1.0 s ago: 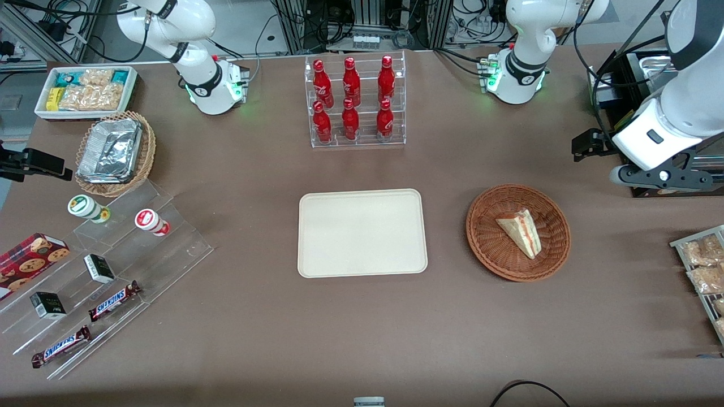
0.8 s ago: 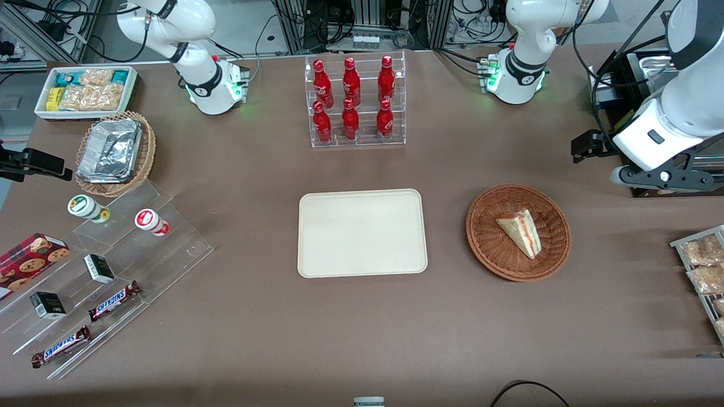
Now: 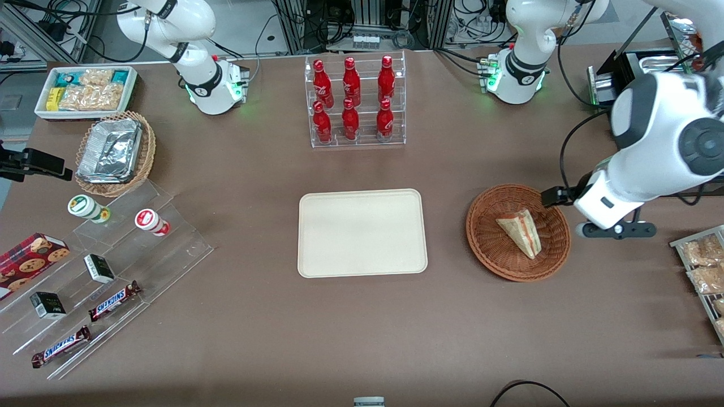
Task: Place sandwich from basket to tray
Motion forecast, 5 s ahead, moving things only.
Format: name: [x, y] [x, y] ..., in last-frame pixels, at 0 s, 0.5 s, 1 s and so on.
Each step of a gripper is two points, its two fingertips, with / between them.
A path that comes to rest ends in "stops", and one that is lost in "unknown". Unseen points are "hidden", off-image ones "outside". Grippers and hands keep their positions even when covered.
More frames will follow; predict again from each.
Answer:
triangular sandwich: [520, 232] [520, 232] [520, 232] [520, 232] [520, 232] [520, 233] [516, 238] [457, 241] [397, 235] [372, 231] [359, 229]
gripper: [547, 204]/[587, 203] [531, 216]/[565, 211] [524, 223]/[552, 209] [519, 229]/[539, 208] [513, 232]/[533, 211] [514, 228]/[523, 217] [519, 227]/[524, 224] [451, 223]/[458, 222] [394, 219]/[400, 217] [364, 219]/[369, 218] [354, 215]/[359, 213]

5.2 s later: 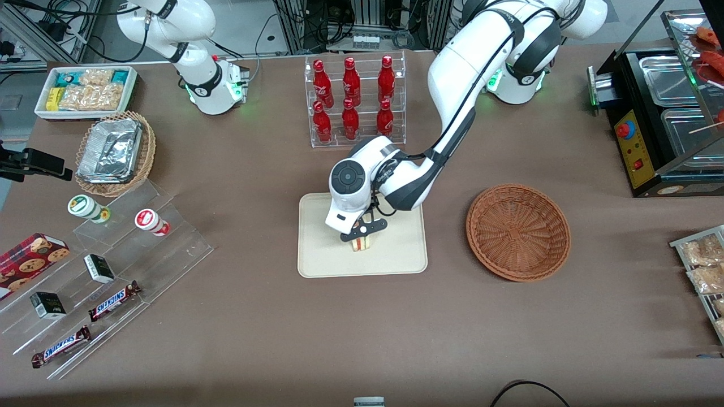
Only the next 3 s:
gripper: [354, 216]/[359, 214] [347, 221]/[367, 214] [347, 220]/[378, 209] [399, 233]/[434, 220] [471, 232]/[510, 226] [533, 181]/[576, 185] [587, 148]/[634, 153]

